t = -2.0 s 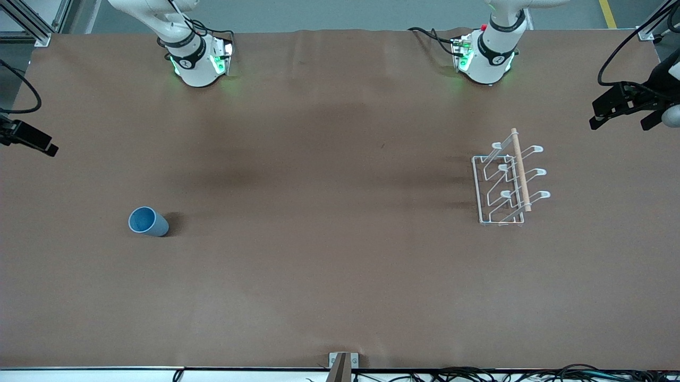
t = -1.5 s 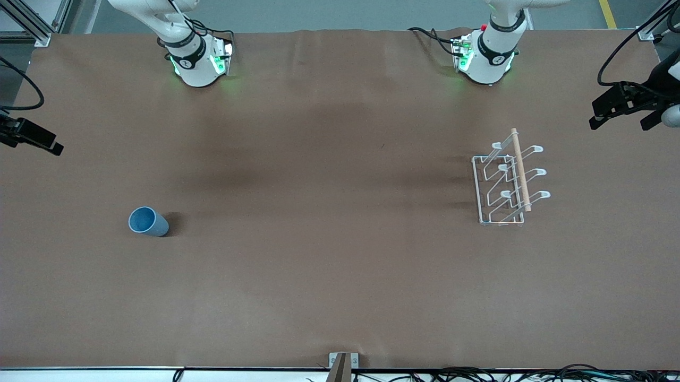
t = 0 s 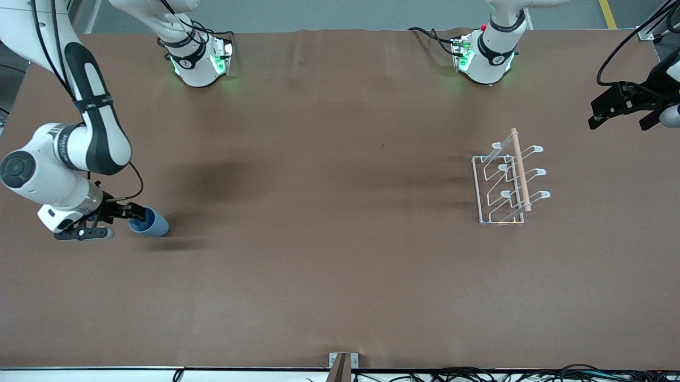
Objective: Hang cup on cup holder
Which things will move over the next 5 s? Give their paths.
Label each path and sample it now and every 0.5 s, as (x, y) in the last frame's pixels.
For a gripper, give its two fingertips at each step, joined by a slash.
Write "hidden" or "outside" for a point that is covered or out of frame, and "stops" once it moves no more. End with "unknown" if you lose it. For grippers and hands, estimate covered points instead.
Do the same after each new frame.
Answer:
blue cup: (149, 222) (149, 222) (149, 222) (162, 213) (182, 200) (261, 171) (326, 136) (358, 123) (364, 125) stops
robot's left gripper: (592, 126)/(640, 127) (591, 126)/(638, 127) (590, 126)/(637, 127) (589, 126)/(637, 127) (588, 126)/(635, 127) (565, 132)/(611, 135) (521, 119)/(564, 137) (480, 94)/(510, 126) (409, 91)/(425, 128) (376, 104)/(388, 140) (358, 107)/(368, 142)
robot's right gripper: (110, 220)/(140, 219) (116, 224)/(145, 221) (130, 224)/(144, 222) (135, 220)/(137, 220) (163, 204)/(164, 204) (256, 171)/(257, 171) (321, 140)/(322, 139) (351, 128)/(351, 127) (356, 129)/(357, 128) stops

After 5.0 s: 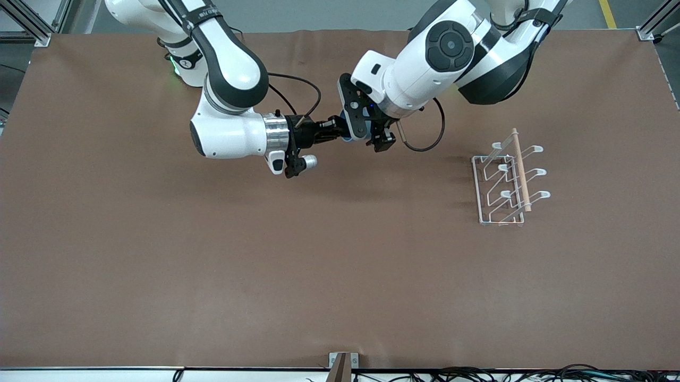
blue cup: (364, 125) (364, 125) (367, 126) (401, 130) (435, 135) (479, 149) (516, 165) (517, 180) (518, 185) (504, 193) (494, 201)
robot's left gripper: (358, 107)/(368, 142) (361, 108)/(370, 142) (363, 113)/(370, 140) (375, 116)/(382, 143) (428, 124)/(434, 150) (485, 143)/(491, 169) (520, 155)/(523, 181) (526, 169)/(526, 194) (529, 175)/(529, 199) (524, 177)/(525, 200) (523, 172)/(529, 199)
robot's right gripper: (357, 128)/(358, 128) (359, 127)/(360, 126) (359, 128)/(360, 128) (351, 132)/(364, 123) (318, 158)/(336, 149) (230, 197)/(251, 191) (128, 211)/(160, 205) (18, 197)/(59, 196) (23, 159)/(61, 168) (25, 163)/(64, 170) (29, 161)/(70, 165)

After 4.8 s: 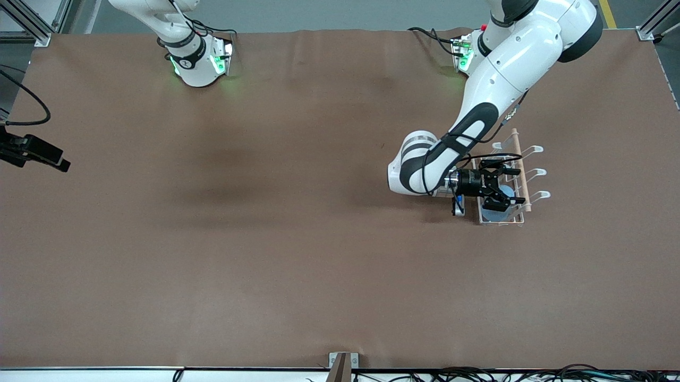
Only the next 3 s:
robot's left gripper: (522, 173)/(527, 199) (529, 172)/(544, 195) (523, 178)/(555, 192) (537, 176)/(584, 182) (566, 160)/(614, 161) (597, 136)/(647, 136) (591, 123)/(639, 124)
robot's right gripper: (26, 163)/(67, 168) (30, 160)/(70, 164) (23, 162)/(64, 167) (24, 158)/(65, 162) (19, 158)/(61, 162) (13, 156)/(55, 161) (14, 156)/(56, 160)

